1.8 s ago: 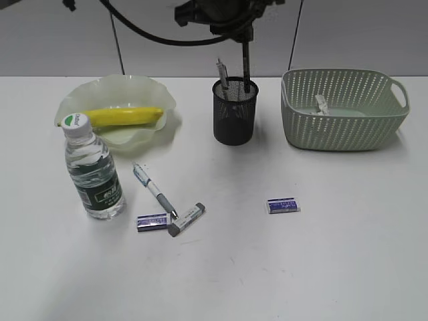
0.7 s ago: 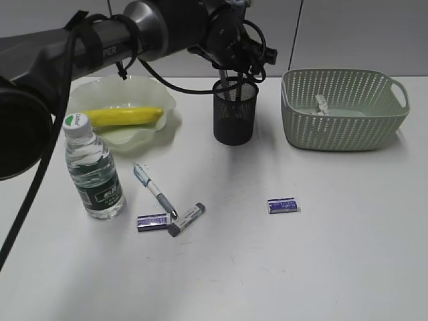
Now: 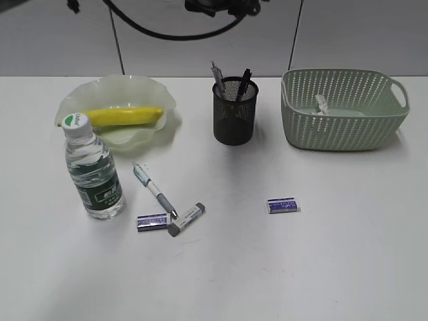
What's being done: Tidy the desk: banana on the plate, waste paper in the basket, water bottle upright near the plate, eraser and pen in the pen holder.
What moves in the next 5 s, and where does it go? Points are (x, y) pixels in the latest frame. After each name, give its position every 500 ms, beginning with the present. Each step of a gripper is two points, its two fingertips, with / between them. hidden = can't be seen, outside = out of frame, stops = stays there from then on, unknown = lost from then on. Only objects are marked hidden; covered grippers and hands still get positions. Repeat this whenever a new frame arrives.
blue and white pen: (156, 191) (156, 191) (156, 191) (156, 191) (156, 191) (156, 191) (156, 191) (153, 176) (146, 142) (147, 108) (179, 67)
pale green wavy plate: (116, 110) (116, 110) (116, 110) (116, 110) (116, 110) (116, 110) (116, 110) (114, 110) (110, 110) (106, 110) (105, 110)
yellow banana: (112, 117) (112, 117) (112, 117) (112, 117) (112, 117) (112, 117) (112, 117) (109, 116) (104, 113) (100, 111) (100, 110)
robot's left gripper: (216, 10)/(239, 11) outside outside outside outside stops
robot's right gripper: outside outside outside outside outside (259, 123)/(280, 103) (145, 161)/(163, 144) (145, 194)/(164, 180) (160, 193)/(165, 189) (143, 97)/(149, 94) outside

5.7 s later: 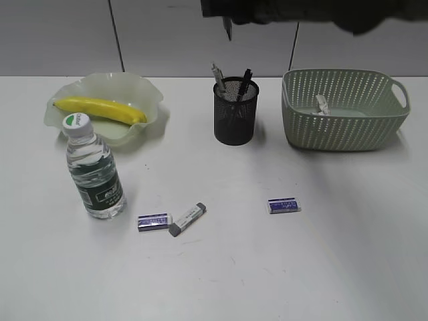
blue and white pen: (226, 9) (238, 37) (237, 96) (238, 98) (239, 99) (239, 99) (239, 99) (239, 99) hidden hidden (239, 99)
robot's left gripper: outside outside outside outside outside outside outside (176, 121)/(194, 135) (277, 146)/(295, 170) (275, 184)/(289, 210) (280, 197)/(285, 206)
robot's right gripper: outside (240, 51)/(245, 51) (229, 68)/(251, 66) (245, 56)/(273, 49) (349, 114)/(384, 97) outside outside stops

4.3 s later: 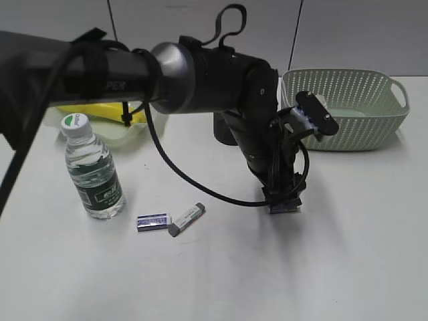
robot's left gripper: (277, 176)/(291, 202) (278, 194)/(287, 210) (289, 146)/(295, 155) (240, 28)/(249, 32) (234, 69)/(243, 70) (230, 60)/(248, 62) outside outside outside stops
robot's right gripper: outside outside outside outside outside outside outside outside outside outside (399, 177)/(417, 135)

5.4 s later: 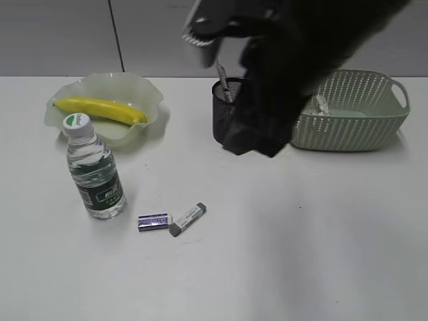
purple and white eraser: (154, 222) (154, 222) (154, 222) hidden hidden hidden (217, 47) hidden hidden hidden hidden
robot's right gripper: (238, 143)/(246, 108) (152, 203)/(159, 171) (147, 229)/(155, 200) (155, 224)/(157, 213) (160, 160)/(165, 149) (225, 36)/(234, 30) (224, 66)/(233, 62) (224, 80)/(245, 72) (251, 76)/(278, 66) (379, 137)/(413, 117) outside

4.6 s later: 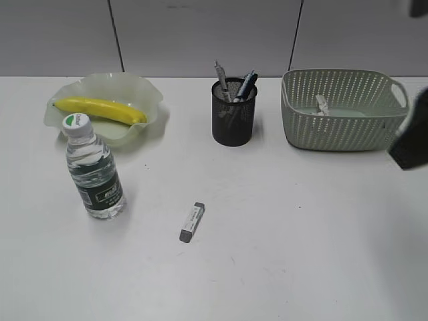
robot's left gripper: outside outside outside (110, 116)/(131, 119) (182, 184)/(208, 192) (180, 211)/(202, 223) (190, 214)/(198, 218) (241, 68)/(249, 70) (237, 51)/(245, 51) (229, 79)/(242, 80) (210, 34)/(234, 35)
robot's right gripper: (403, 152)/outside outside stops

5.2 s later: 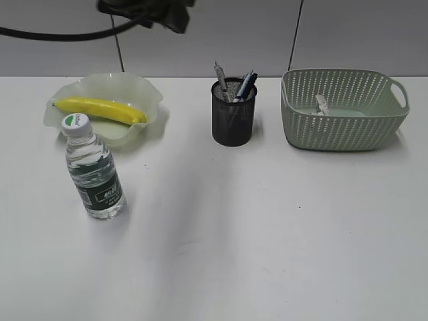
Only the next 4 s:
robot's left gripper: (156, 21)/(184, 26) outside outside stops

